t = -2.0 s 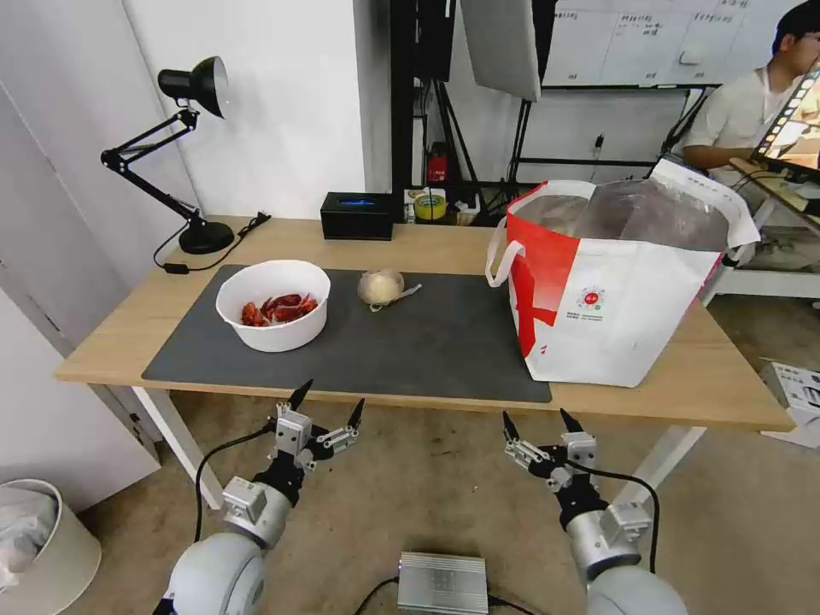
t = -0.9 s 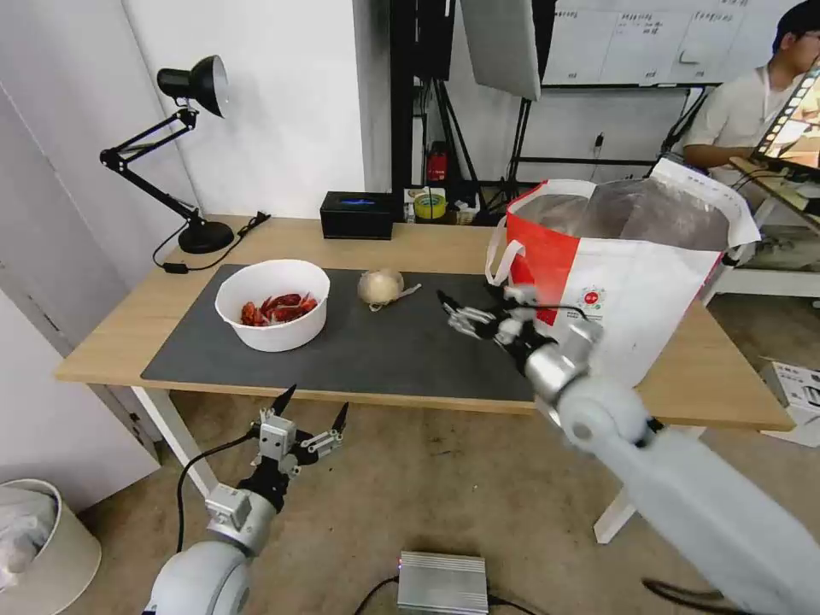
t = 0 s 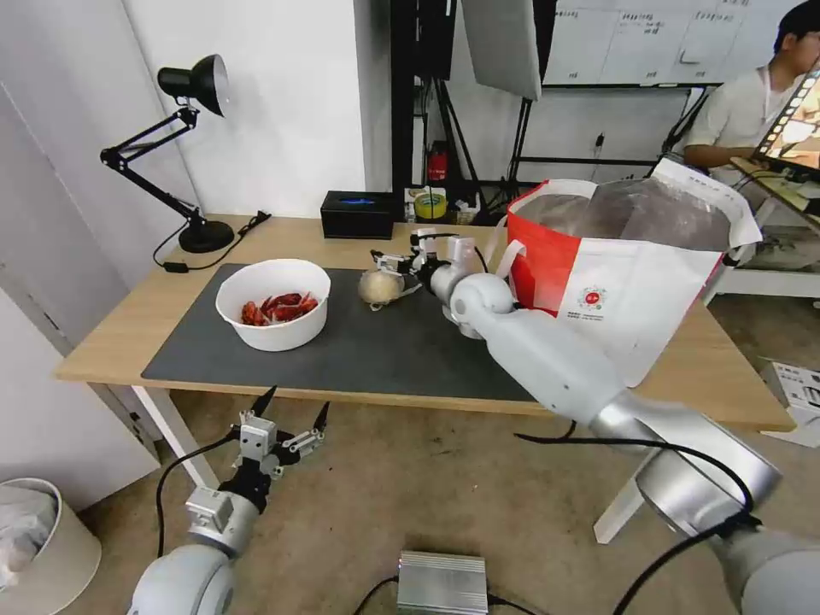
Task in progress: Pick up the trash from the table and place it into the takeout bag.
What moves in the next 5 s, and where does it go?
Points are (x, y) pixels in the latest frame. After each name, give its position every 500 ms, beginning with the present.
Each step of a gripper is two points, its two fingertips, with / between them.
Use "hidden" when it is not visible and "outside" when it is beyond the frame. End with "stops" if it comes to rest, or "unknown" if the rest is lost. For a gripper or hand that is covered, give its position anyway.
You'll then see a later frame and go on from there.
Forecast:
round beige food scrap: (382, 287) (382, 287) (381, 287) (378, 287) (408, 254) (445, 214) (517, 197) (613, 196) hidden hidden hidden
robot's left gripper: (273, 389)/(328, 404) (272, 388)/(328, 403) (274, 387)/(331, 402) (274, 391)/(330, 405) (270, 389)/(327, 403) (270, 390)/(327, 404) (282, 388)/(338, 403) (294, 388)/(350, 405) (296, 386)/(352, 403) (294, 384)/(351, 400) (290, 382)/(346, 398)
robot's right gripper: (412, 249)/(372, 253) (404, 260)/(366, 267) (396, 273)/(359, 284) (392, 285)/(361, 295) (383, 274)/(372, 277) (410, 244)/(407, 245) (555, 167)/(551, 168) (629, 198)/(625, 198) (650, 204)/(611, 206) (657, 209)/(594, 211) (595, 184)/(533, 191)

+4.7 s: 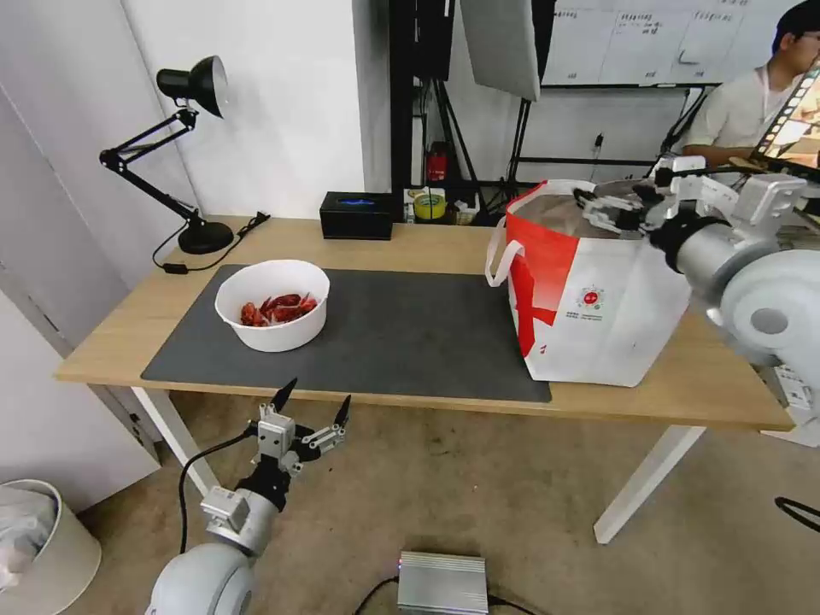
robot's left gripper: (293, 382)/(350, 398) (283, 383)/(340, 398) (286, 386)/(343, 401) (288, 387)/(344, 403) (289, 387)/(345, 403) (225, 323)/(285, 336) (181, 275)/(237, 282) (197, 265)/(246, 267) (205, 280)/(252, 285) (204, 292)/(248, 297) (230, 295)/(249, 298)
robot's right gripper: (639, 191)/(578, 194) (578, 223)/(516, 233) (596, 323)/(532, 334) (596, 381)/(535, 385) (591, 403)/(531, 403) stops

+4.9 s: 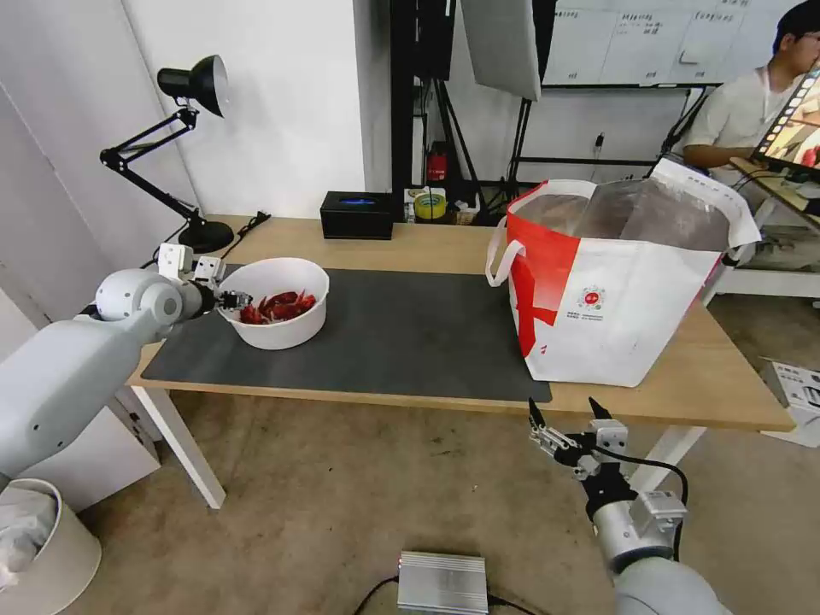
white bowl with crayfish shells: (274, 302) (292, 277) (309, 252) (365, 216) (419, 186) (498, 137) (564, 149) (594, 158) (606, 190) (591, 219) (570, 246)
robot's left gripper: (227, 293)/(251, 296) (239, 298)/(239, 298) (262, 228)/(262, 228) (327, 179)/(327, 179) (378, 150)/(378, 150) (440, 102)/(441, 102) (509, 106)/(509, 106) (536, 124)/(537, 124) (556, 151)/(556, 152) (572, 170)/(576, 171) (543, 163)/(575, 175)

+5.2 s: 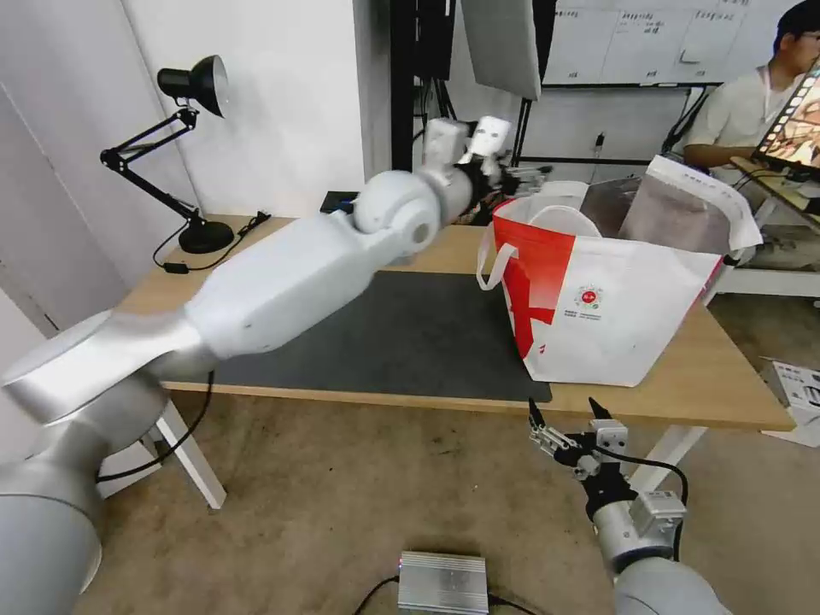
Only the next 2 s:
robot's left gripper: (510, 152)/(556, 168) (382, 183)/(433, 195) (277, 245)/(328, 256) (239, 313)/(292, 320) (215, 360)/(270, 364)

